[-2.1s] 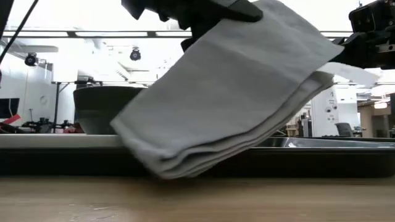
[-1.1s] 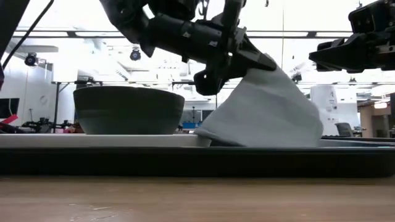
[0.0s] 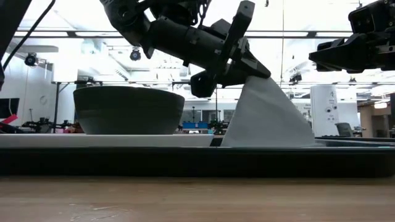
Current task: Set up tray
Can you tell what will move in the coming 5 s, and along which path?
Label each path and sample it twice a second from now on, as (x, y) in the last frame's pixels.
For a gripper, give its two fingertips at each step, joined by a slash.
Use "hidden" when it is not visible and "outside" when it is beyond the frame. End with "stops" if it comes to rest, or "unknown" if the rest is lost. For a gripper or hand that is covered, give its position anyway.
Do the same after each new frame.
gray cloth napkin: (267, 121) (267, 125) (269, 130) (270, 138) stops
robot's left gripper: (257, 70)/(259, 68) (251, 80)/(259, 70) (236, 88)/(243, 81) (225, 66)/(231, 59) (217, 70)/(220, 66) (180, 55)/(180, 49) (141, 56)/(139, 49) (123, 56)/(119, 50) (103, 51)/(97, 44) (95, 54)/(89, 48) (96, 56)/(90, 50)

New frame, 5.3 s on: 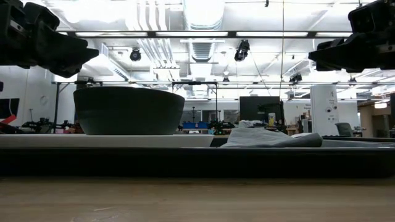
gray cloth napkin: (270, 138) (270, 138) (270, 138) (270, 138) (270, 138) (270, 138) (270, 138) (270, 138) (270, 138) (278, 138) (293, 138)
robot's right gripper: (308, 56)/(308, 56) (302, 54)/(302, 54) (284, 77)/(284, 77) (277, 107)/(277, 107) (263, 129)/(263, 129) (264, 140)/(264, 140) (263, 141)/(263, 141) (267, 145)/(267, 145) (267, 144)/(267, 144) (282, 154)/(282, 154) (298, 162)/(298, 162)

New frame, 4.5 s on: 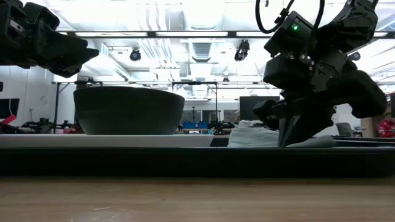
gray cloth napkin: (278, 138) (293, 138) (299, 138) (299, 138) (298, 138) (295, 138) (293, 139) stops
robot's right gripper: (282, 154)/(282, 154) (298, 162)/(298, 162) (306, 160)/(306, 160) (289, 137)/(289, 137) (246, 139)/(246, 139) (244, 150)/(244, 150) (246, 129)/(246, 129) (264, 123)/(264, 123) (276, 89)/(276, 89) (273, 74)/(273, 74) (275, 76)/(275, 76)

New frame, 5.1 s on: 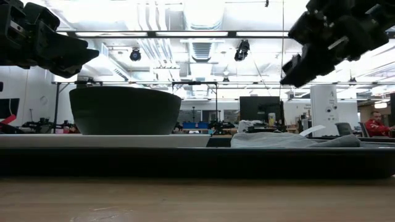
metal fork: hidden hidden hidden hidden hidden hidden hidden hidden hidden (357, 131) (353, 116)
robot's right gripper: (280, 84)/(280, 84) (308, 101)/(308, 101) (337, 102)/(338, 105) (340, 119)/(343, 120) (352, 139)/(356, 139) (355, 148)/(360, 147) (357, 155)/(361, 154) (354, 152)/(354, 152) (352, 145)/(352, 145) (351, 137)/(351, 137) (337, 125)/(337, 125)

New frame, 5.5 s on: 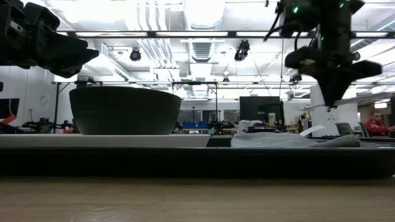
metal fork: (349, 101) (354, 81) (349, 78) (332, 77) (305, 84) (282, 92) (280, 109) (278, 125) (276, 139) (278, 142) (280, 143)
robot's right gripper: (331, 107)/(332, 107) (338, 88)/(338, 88) (345, 92)/(345, 92) (314, 82)/(315, 82) (289, 89)/(289, 89) (274, 103)/(274, 103) (280, 114)/(281, 114) (274, 133)/(274, 133) (271, 146)/(272, 146) (272, 148)/(276, 149) (278, 148)/(283, 149)

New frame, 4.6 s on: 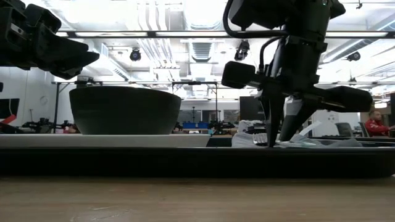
gray cloth napkin: (291, 140) (291, 140) (291, 140) (291, 140) (291, 140) (290, 140) (286, 140) (282, 141) stops
metal fork: (278, 143) (281, 143) (281, 143) (281, 143) (281, 143) (279, 143) (276, 143) (271, 143) (267, 143) stops
robot's right gripper: (272, 148)/(277, 149) (276, 147)/(281, 148) (276, 147)/(280, 148) (273, 145)/(288, 148) (272, 126)/(287, 130) (270, 130)/(279, 131) (290, 149)/(295, 149) (276, 151)/(280, 150) (269, 127)/(273, 128) (288, 119)/(294, 119) (314, 115)/(322, 117)

